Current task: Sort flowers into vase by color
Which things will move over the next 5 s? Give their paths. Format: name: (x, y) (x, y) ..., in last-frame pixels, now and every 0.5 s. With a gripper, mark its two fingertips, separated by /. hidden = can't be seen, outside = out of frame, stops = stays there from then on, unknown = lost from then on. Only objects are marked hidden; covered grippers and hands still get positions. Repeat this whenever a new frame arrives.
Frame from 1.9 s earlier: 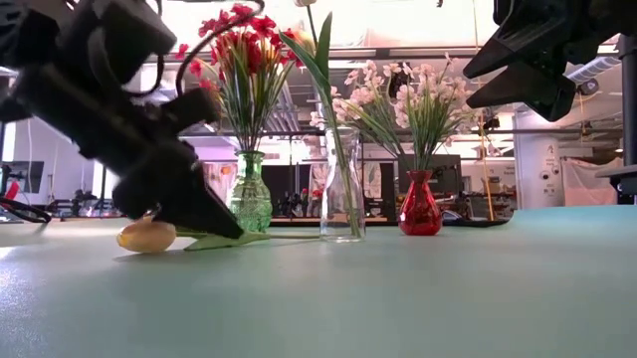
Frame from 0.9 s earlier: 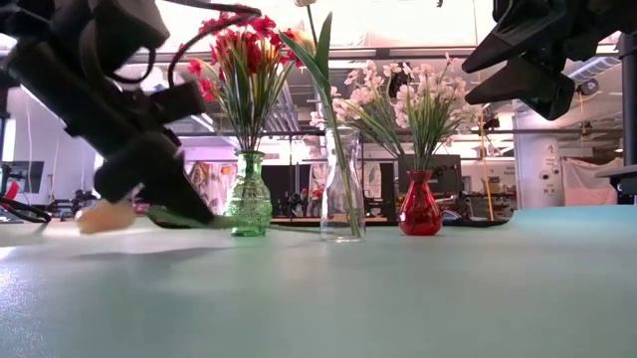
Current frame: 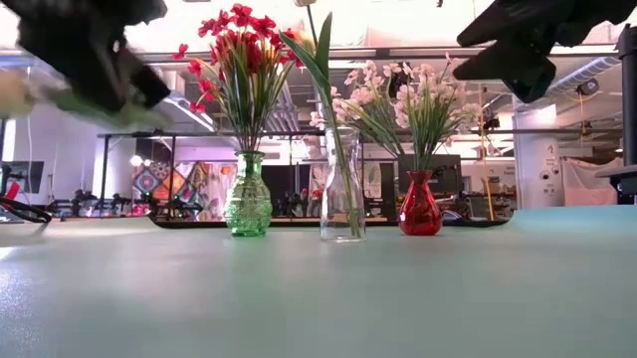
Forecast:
peach tulip with green stem: (114, 112) (224, 55) (279, 54) (333, 53) (333, 55) (338, 69) (356, 72) (398, 48) (440, 23) (463, 8) (460, 7)
robot's left gripper: (121, 117)/(121, 116) (181, 48)/(181, 48) (260, 54)/(260, 54) (284, 42)/(284, 42) (280, 43)/(280, 43) (284, 28)/(275, 25) outside outside outside outside outside
robot's right gripper: (458, 48)/(455, 75) (443, 13)/(437, 43) outside/(392, 30) (336, 8)/(342, 50) (320, 59)/(327, 79) (337, 92)/(337, 92) (349, 94)/(349, 95) outside outside outside outside

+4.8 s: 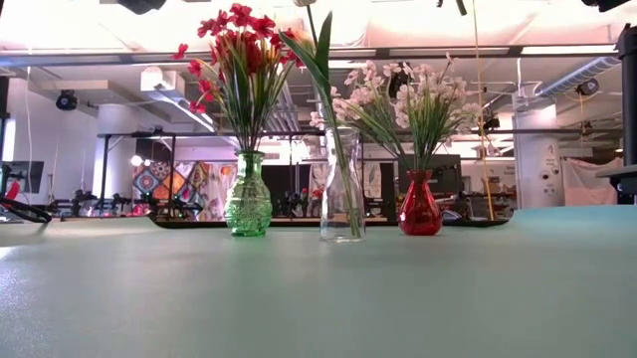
peach tulip with green stem: (461, 7) (458, 9) (446, 14) (403, 29) (371, 36) (352, 40) (352, 40) (352, 43) (352, 55) (351, 63) (355, 81)
robot's right gripper: outside outside outside outside outside outside outside outside outside (354, 16)/(354, 16) (353, 20)/(357, 25)

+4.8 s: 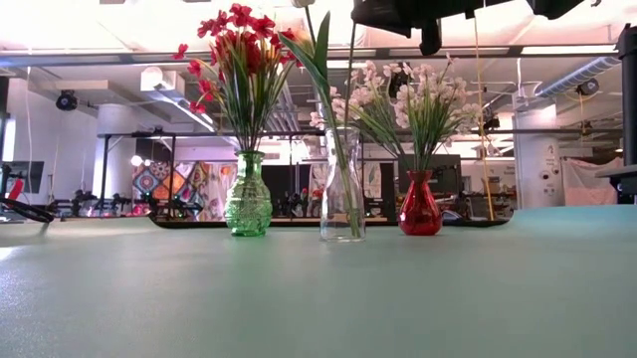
peach tulip with green stem: (351, 66) (360, 103) stops
robot's left gripper: outside outside outside outside outside outside outside (157, 83)/(146, 77) (161, 83)/(153, 73) (163, 92)/(155, 83) (165, 101)/(157, 93)
robot's right gripper: (354, 17)/(354, 18) (350, 20)/(360, 33) outside/(379, 22) outside outside outside outside/(486, 7) (507, 43)/(492, 66) stops

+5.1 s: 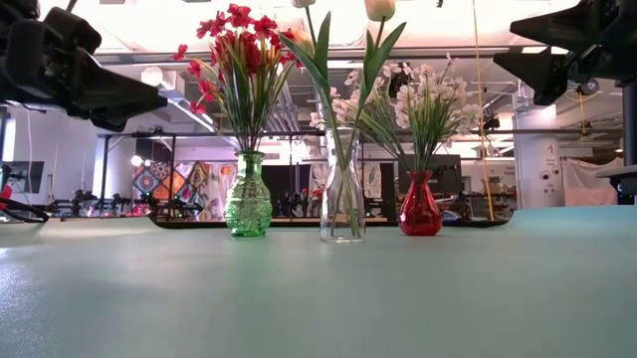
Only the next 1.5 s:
robot's left gripper: (165, 103)/(157, 95) (166, 110)/(158, 103) (166, 114)/(158, 109) (166, 118)/(158, 113)

